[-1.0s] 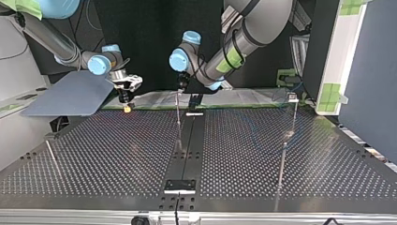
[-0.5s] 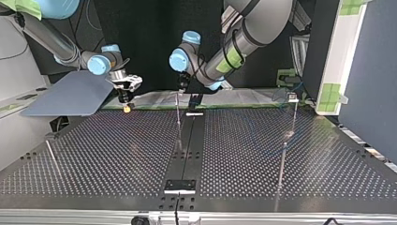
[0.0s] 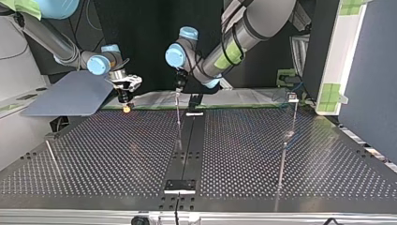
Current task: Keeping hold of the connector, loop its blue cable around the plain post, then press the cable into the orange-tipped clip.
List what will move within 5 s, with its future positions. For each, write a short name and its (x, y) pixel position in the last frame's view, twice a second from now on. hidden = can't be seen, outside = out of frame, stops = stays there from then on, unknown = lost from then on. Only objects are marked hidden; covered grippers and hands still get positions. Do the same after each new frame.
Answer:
blue cable: (244, 116) (244, 116) (243, 117) (241, 118) (238, 119) stops
robot's left gripper: (180, 92) (181, 88) (182, 87) (188, 82) (195, 71) (204, 62) (212, 54) stops
robot's right gripper: (129, 108) (128, 108) (128, 108) (122, 111) (118, 113) stops

